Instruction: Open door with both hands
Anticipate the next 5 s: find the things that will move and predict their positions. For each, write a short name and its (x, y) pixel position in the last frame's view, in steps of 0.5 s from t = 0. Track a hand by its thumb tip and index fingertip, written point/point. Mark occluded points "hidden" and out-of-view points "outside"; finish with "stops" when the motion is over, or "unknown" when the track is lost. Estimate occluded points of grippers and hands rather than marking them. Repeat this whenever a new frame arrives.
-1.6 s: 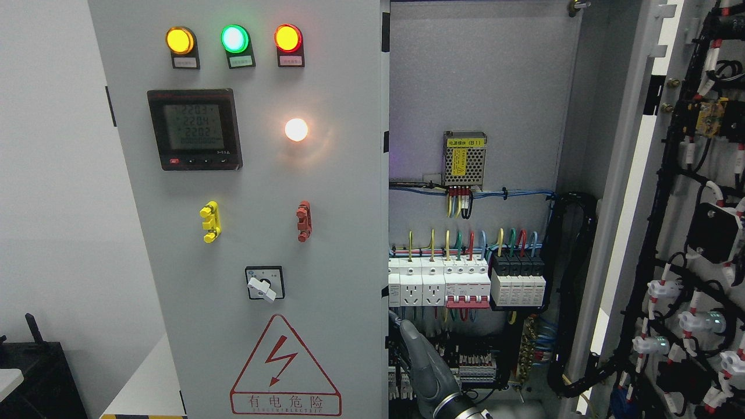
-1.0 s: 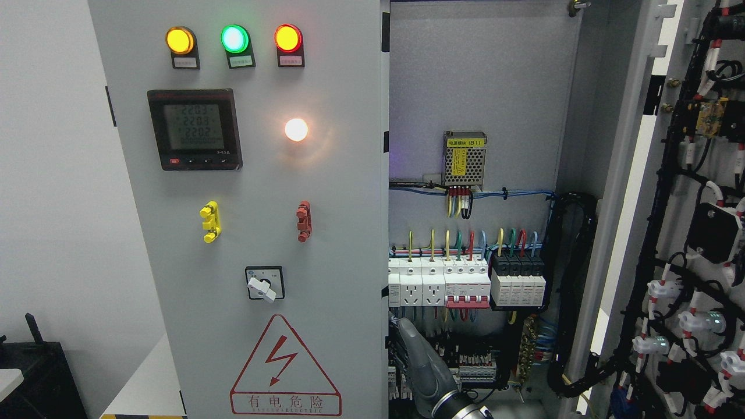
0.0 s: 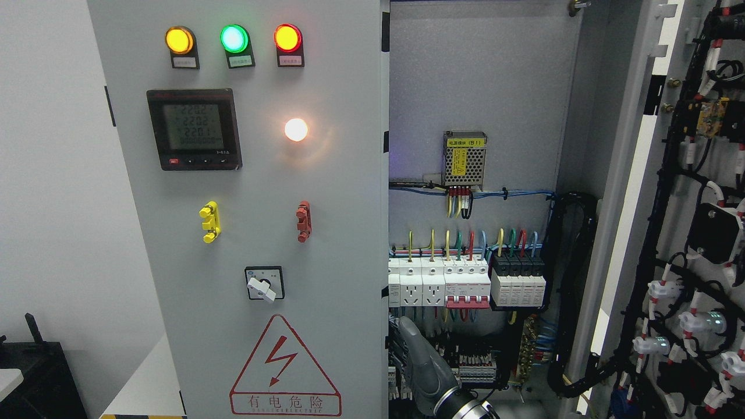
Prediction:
right robot hand: (405, 320)/(383, 315) (407, 320)/(384, 314) (409, 320)/(384, 313) (408, 320)/(383, 314) (408, 319)/(383, 315) (409, 319)/(382, 313) (407, 322)/(379, 312) (406, 325)/(377, 315) (403, 327)/(377, 315) (397, 330)/(375, 320) (387, 337)/(370, 331)

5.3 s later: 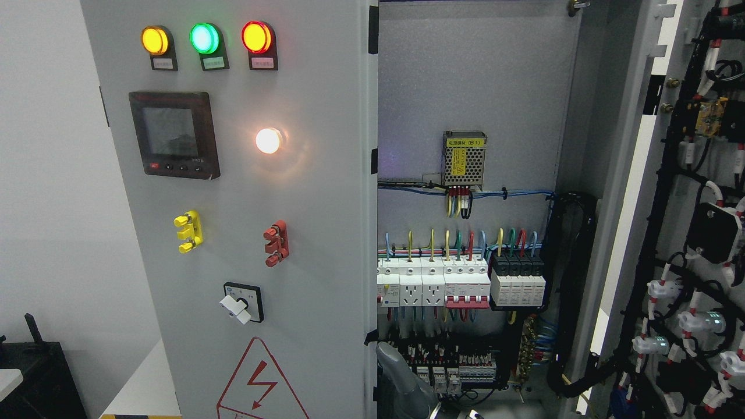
grey cabinet door with meter and lights: (248, 204) (243, 204) (236, 204) (223, 204) (203, 204) (179, 204) (160, 204) (138, 204) (107, 206) (84, 213) (76, 221)
right robot hand: (382, 345)/(365, 340) (367, 360)/(355, 354) (363, 368)/(343, 370) (342, 388)/(318, 394) (321, 403)/(290, 417) outside outside outside outside outside outside

